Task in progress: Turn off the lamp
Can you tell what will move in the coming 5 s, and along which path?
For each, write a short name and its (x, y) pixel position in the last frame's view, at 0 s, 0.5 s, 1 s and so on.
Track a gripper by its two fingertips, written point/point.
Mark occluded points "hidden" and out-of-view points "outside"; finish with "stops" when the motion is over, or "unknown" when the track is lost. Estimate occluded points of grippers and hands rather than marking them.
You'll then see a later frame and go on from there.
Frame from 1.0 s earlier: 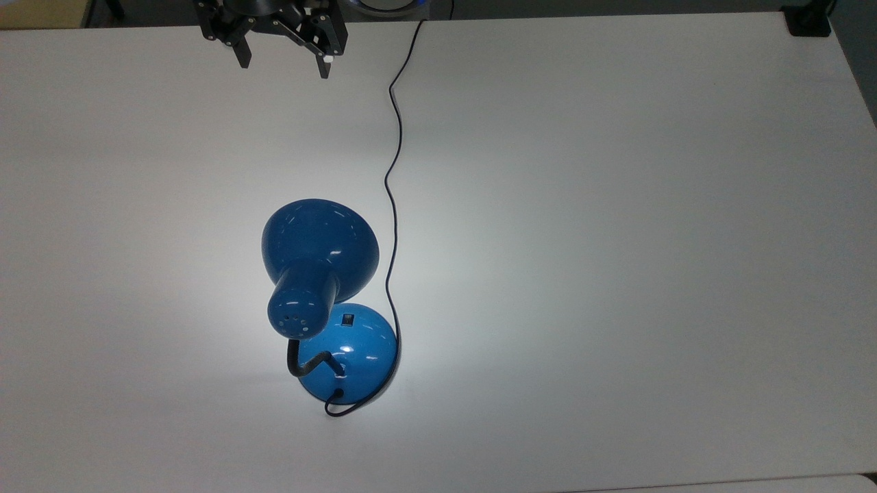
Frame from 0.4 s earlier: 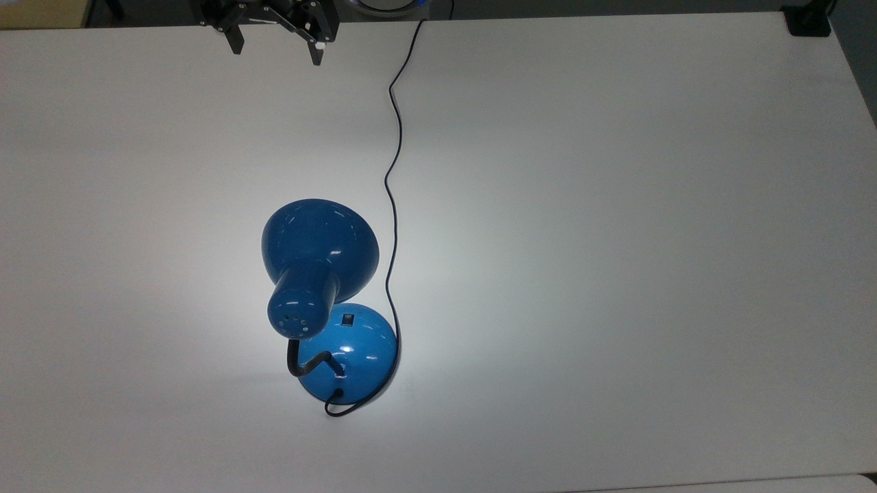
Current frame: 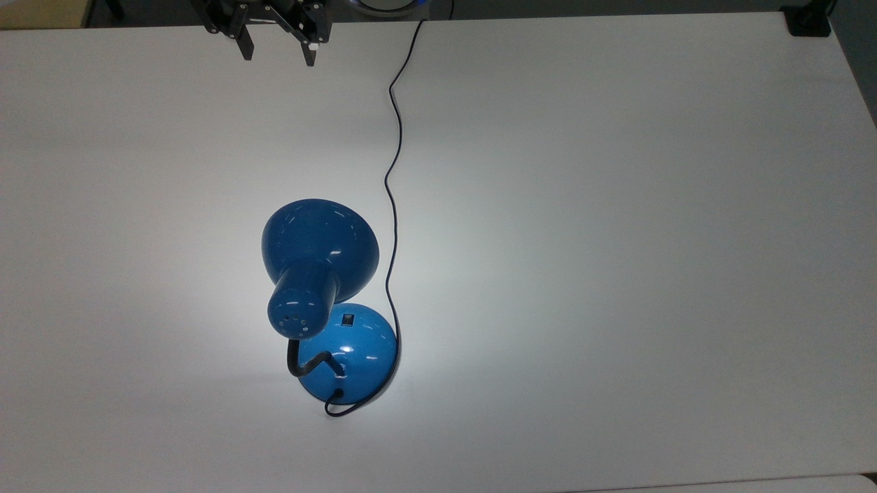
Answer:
gripper: (253, 58)/(310, 62) (282, 80)/(283, 79) (284, 184)/(284, 184) (304, 262)/(305, 262) (334, 293)/(335, 293) (342, 303)/(343, 303) (347, 320)/(348, 320) (353, 320)/(354, 320) (355, 317)/(355, 317) (353, 282)/(354, 282) (320, 121)/(365, 123)

